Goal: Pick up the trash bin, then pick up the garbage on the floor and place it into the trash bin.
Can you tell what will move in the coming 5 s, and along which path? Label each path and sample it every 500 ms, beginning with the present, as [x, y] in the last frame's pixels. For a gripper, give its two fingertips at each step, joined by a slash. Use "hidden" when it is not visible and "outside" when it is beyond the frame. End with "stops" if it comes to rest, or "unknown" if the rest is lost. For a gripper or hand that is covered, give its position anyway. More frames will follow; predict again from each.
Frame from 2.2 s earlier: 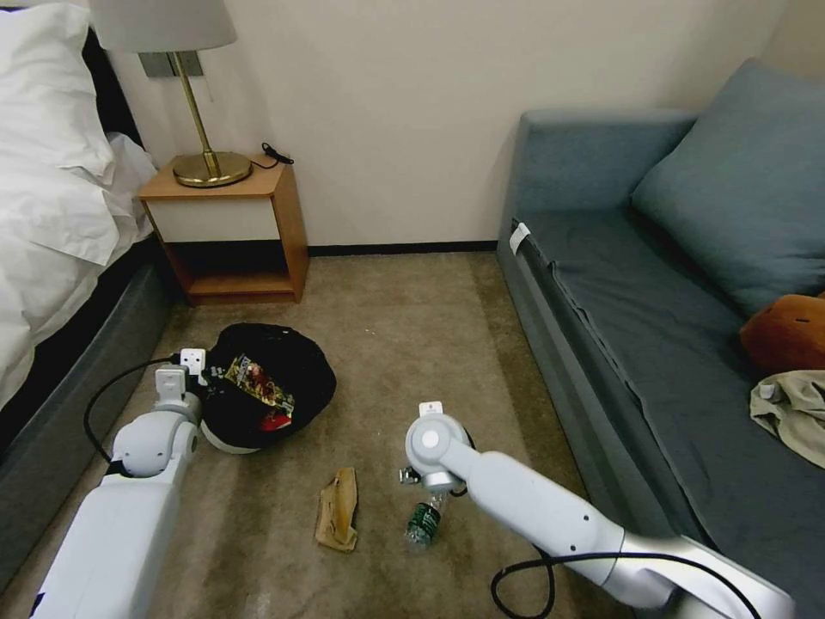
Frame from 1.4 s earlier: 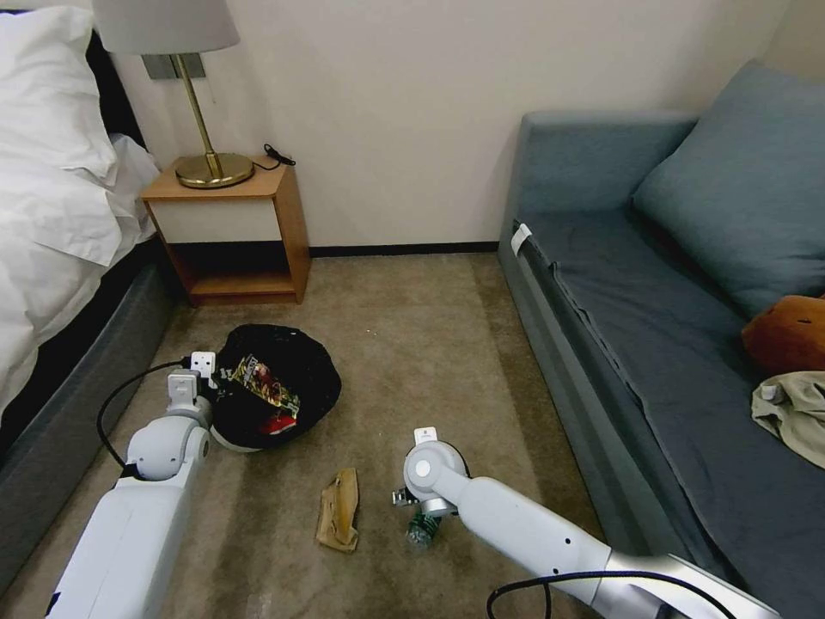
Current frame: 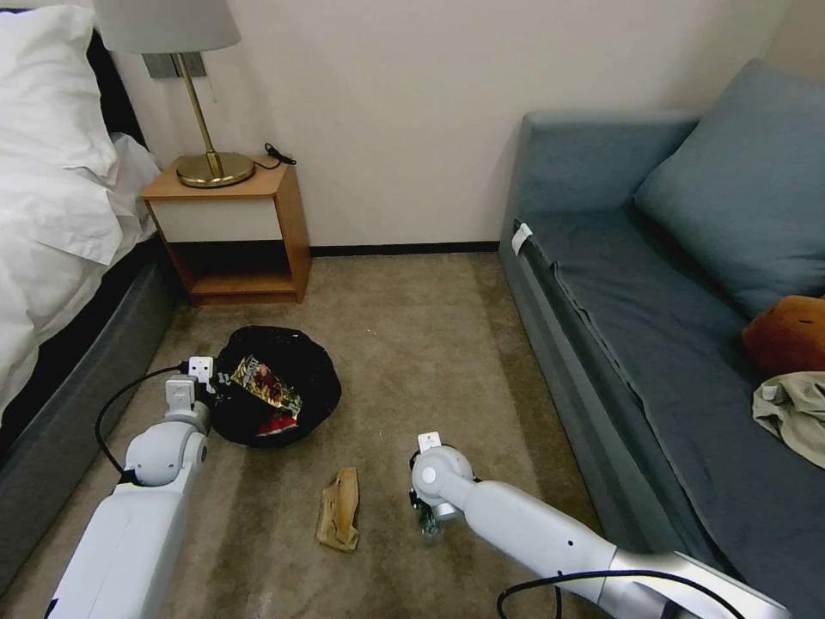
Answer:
trash bin with black liner: [275, 387] [279, 389] [284, 391] [292, 392] [292, 389] [290, 389] [286, 387] [276, 385] [269, 379] stops
plastic bottle with green label: [428, 508] [404, 425] [370, 358] [313, 355] [301, 357] [302, 364] [306, 393] [299, 397] [293, 391] stops
colorful snack wrapper: [267, 386] [270, 387] [274, 388] [282, 389] [286, 391] [282, 391] [265, 395] [253, 396] [247, 390] stops
robot's left gripper: [222, 371]/[224, 371] [222, 375]/[223, 375] [232, 377]/[234, 377] [243, 379]/[244, 379] [239, 375]/[240, 375] [237, 376]/[238, 376] [229, 373]/[230, 373] [216, 372]/[218, 372] [207, 366]/[209, 366] stops
robot's right gripper: [432, 501]/[427, 502] [438, 433]/[433, 435] [365, 356]/[361, 359] [325, 360]/[321, 365] [315, 362]/[311, 367] [324, 353]/[301, 377] [346, 349]/[308, 382] [389, 385]/[349, 407] [370, 453]/[328, 474] [347, 514]/[303, 539] [356, 522]/[315, 550]

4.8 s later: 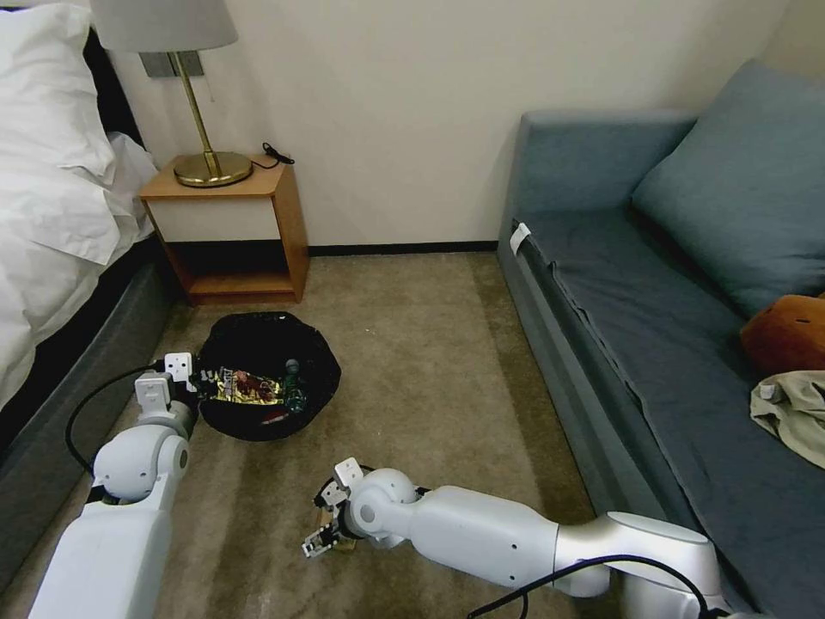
plastic bottle with green label: [294, 387] [300, 391] [300, 391] [299, 391] [297, 392] [295, 392] [299, 392] [303, 392] [303, 391] [301, 391] [277, 395]
crumpled brown paper bag: [338, 512] [343, 512] [343, 512] [347, 494] [352, 477] [356, 459] [384, 352] [292, 328] [263, 332] [270, 373] [252, 395]
robot's left gripper: [205, 365]/[207, 364] [215, 368]/[216, 368] [214, 368]/[216, 368] [216, 368]/[217, 368] [217, 369]/[218, 369] [209, 369]/[210, 369] [214, 368]/[215, 368] [218, 367]/[220, 367] [219, 364]/[221, 364] [222, 365]/[223, 365] [199, 375]/[201, 375]
robot's right gripper: [349, 522]/[306, 550] [366, 522]/[326, 549] [363, 526]/[329, 550] [354, 534]/[342, 542] [347, 536]/[347, 536] [363, 490]/[362, 490] [397, 373]/[397, 373] [275, 358]/[275, 359] [276, 372]/[274, 373] [297, 367]/[269, 385] [341, 321]/[293, 342]

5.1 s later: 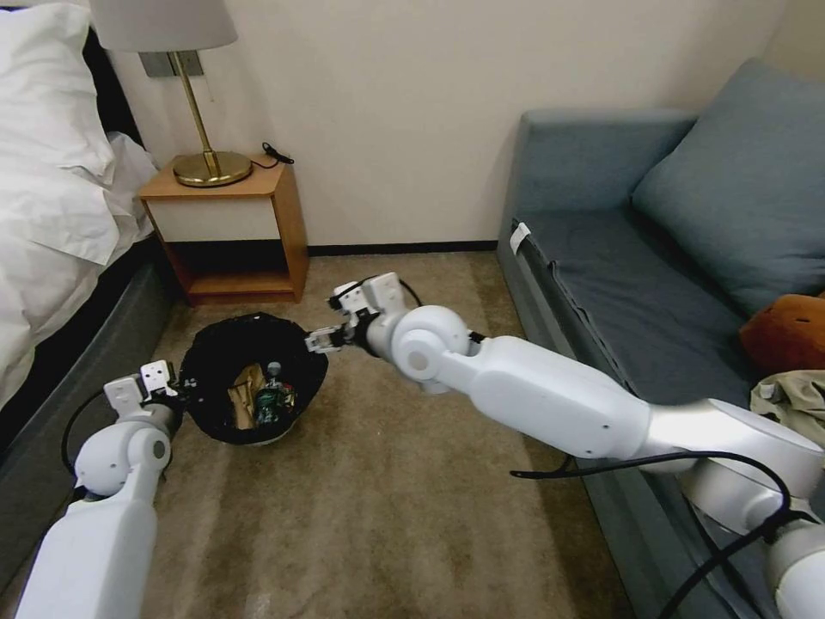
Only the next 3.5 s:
robot's left gripper: [193, 378]/[195, 377] [191, 386]/[192, 385] [202, 393]/[203, 392] [188, 404]/[210, 389] [128, 363]/[183, 352] [210, 340]/[260, 348] [238, 338]/[288, 348] [238, 339]/[288, 349]
robot's right gripper: [353, 316]/[305, 336] [434, 301]/[388, 309] [451, 337]/[407, 344] [438, 341]/[394, 348] [432, 334]/[387, 335] [465, 338]/[423, 330] [468, 345]/[428, 337] [465, 345]/[425, 336]

